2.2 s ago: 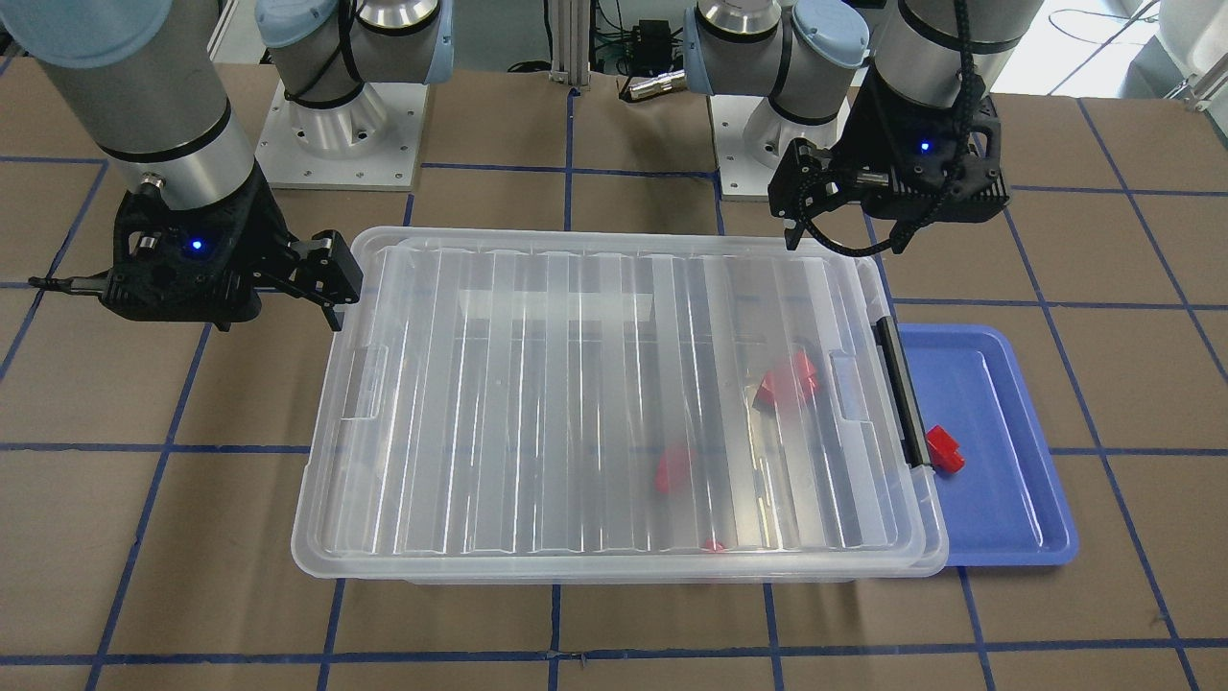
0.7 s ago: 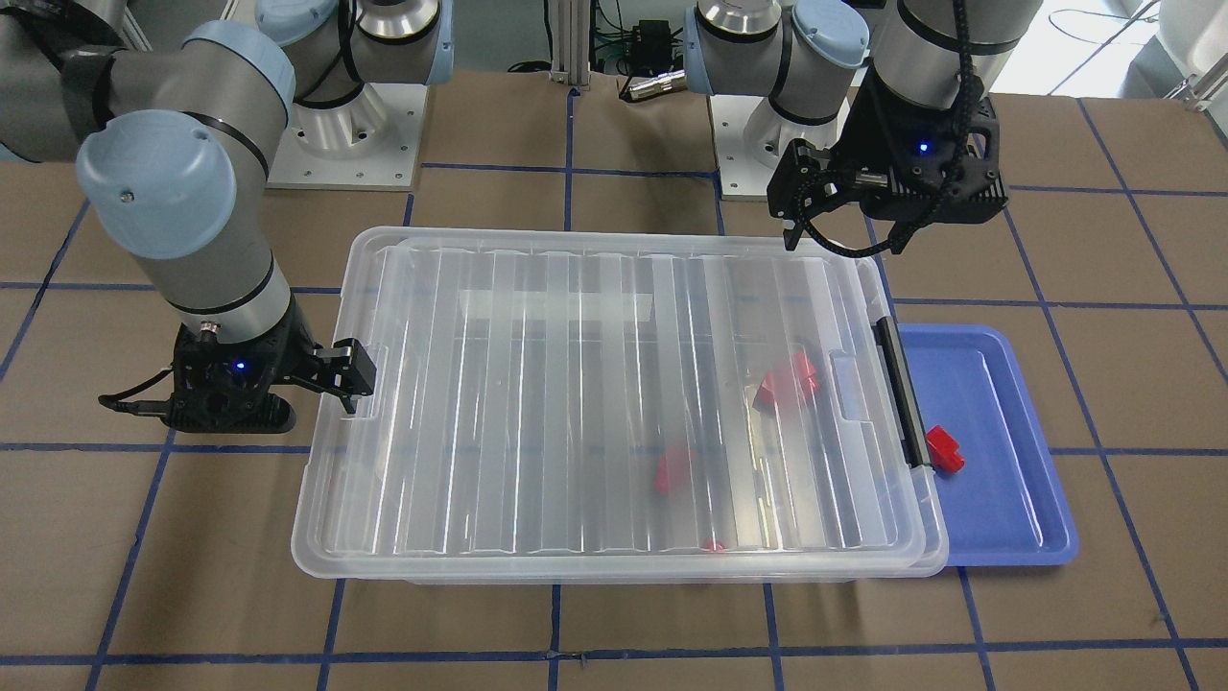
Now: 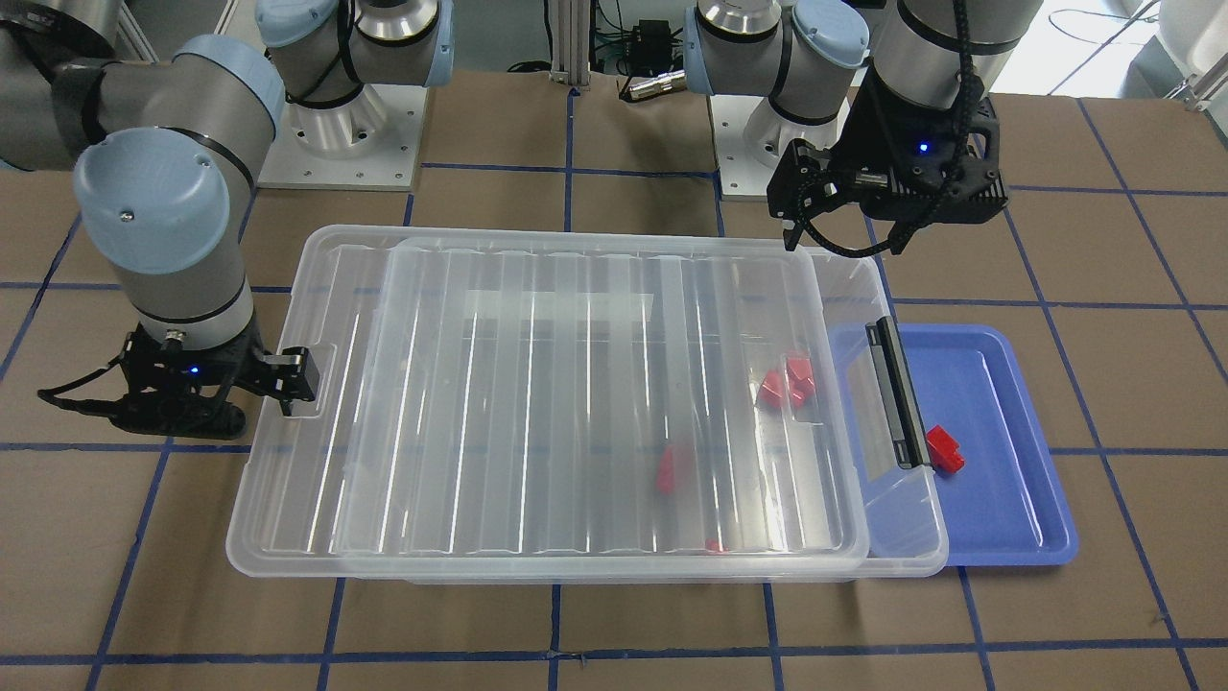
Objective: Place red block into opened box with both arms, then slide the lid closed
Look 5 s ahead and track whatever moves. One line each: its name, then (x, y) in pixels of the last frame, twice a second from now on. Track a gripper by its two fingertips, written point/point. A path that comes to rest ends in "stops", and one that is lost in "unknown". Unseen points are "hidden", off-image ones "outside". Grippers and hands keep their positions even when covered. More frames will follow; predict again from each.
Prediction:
clear plastic lid: (555, 393) (507, 391) (459, 389) (430, 388) stops
red block: (944, 449) (944, 449) (944, 449) (944, 449) (944, 449) (944, 449) (944, 451) (944, 453) (946, 455) (948, 452) (972, 441)
robot's left gripper: (886, 249)/(791, 246) (886, 247)/(791, 244) (888, 246)/(792, 243) (919, 250)/(820, 248) (1034, 298)/(944, 309) (1058, 382)/(989, 396) (1028, 404)/(970, 423) (988, 415)/(938, 439) (972, 432)/(924, 456) (952, 433)/(912, 455) (953, 432)/(935, 442)
robot's right gripper: (281, 405)/(185, 398) (187, 402)/(88, 386) (157, 392)/(59, 373) (149, 386)/(51, 366) (176, 376)/(71, 360) (290, 315)/(186, 305) (323, 298)/(221, 289) stops

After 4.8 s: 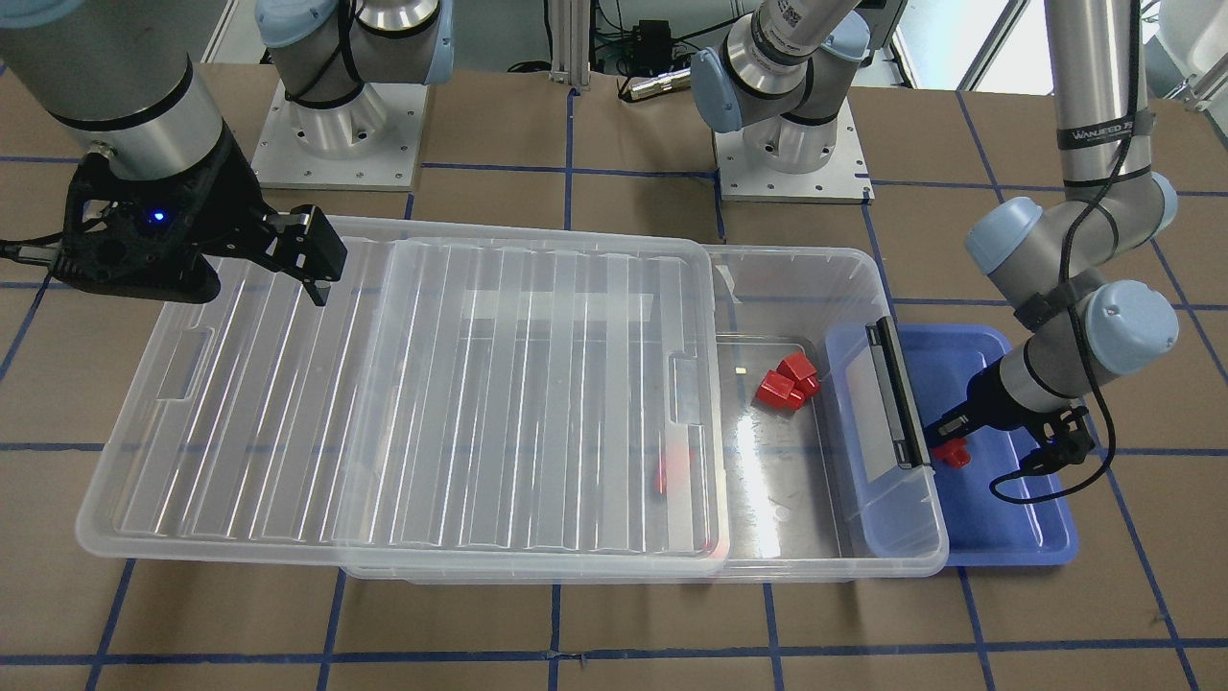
clear plastic lid: (430, 388) (430, 388) (430, 388) (430, 388) (430, 388) (430, 388) (430, 388) (430, 388) (441, 388) (456, 389) (471, 390)
red block: (950, 449) (1007, 429) (944, 378) (875, 356) (834, 393) (813, 414) (795, 427) (787, 438) stops
robot's left gripper: (943, 433)/(922, 444) (993, 417)/(973, 427) (969, 332)/(944, 340) (858, 340)/(830, 343) (831, 381)/(804, 382) (811, 402)/(786, 404) (795, 412)/(770, 414) (786, 422)/(761, 424) (818, 444)/(760, 448) (856, 395)/(778, 400) (888, 252)/(797, 257)
robot's right gripper: (319, 297)/(216, 287) (320, 297)/(217, 287) (320, 297)/(217, 287) (321, 297)/(218, 288) (312, 298)/(207, 288) (215, 290)/(108, 271) (77, 316)/outside (66, 331)/outside (116, 345)/(25, 330) (134, 344)/(45, 332) (180, 346)/(91, 340)

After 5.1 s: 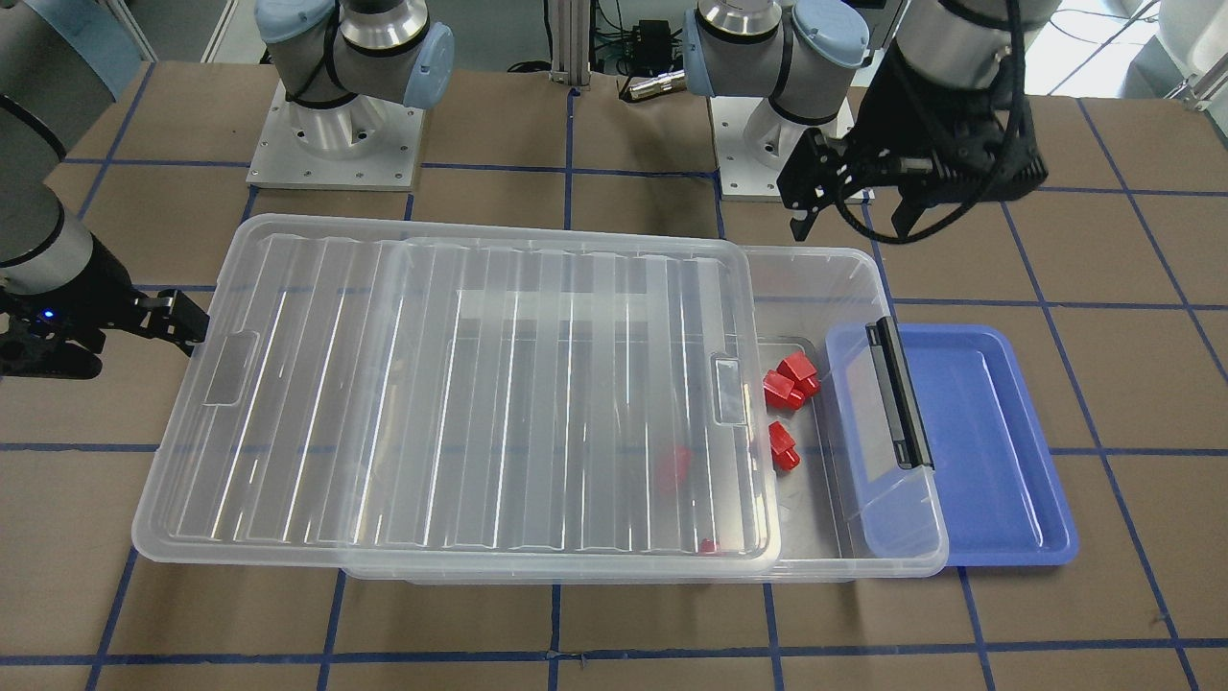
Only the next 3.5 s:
clear plastic lid: (474, 390) (536, 391) (583, 392) stops
robot's left gripper: (890, 232)/(798, 236) (886, 211)/(795, 215) (887, 223)/(796, 228) (900, 239)/(807, 244) (918, 251)/(822, 255) (904, 253)/(809, 255) stops
robot's right gripper: (194, 348)/(106, 343) (280, 349)/(191, 352) (330, 350)/(242, 360) (309, 351)/(215, 360) (331, 288)/(228, 289) (357, 267)/(253, 267) stops

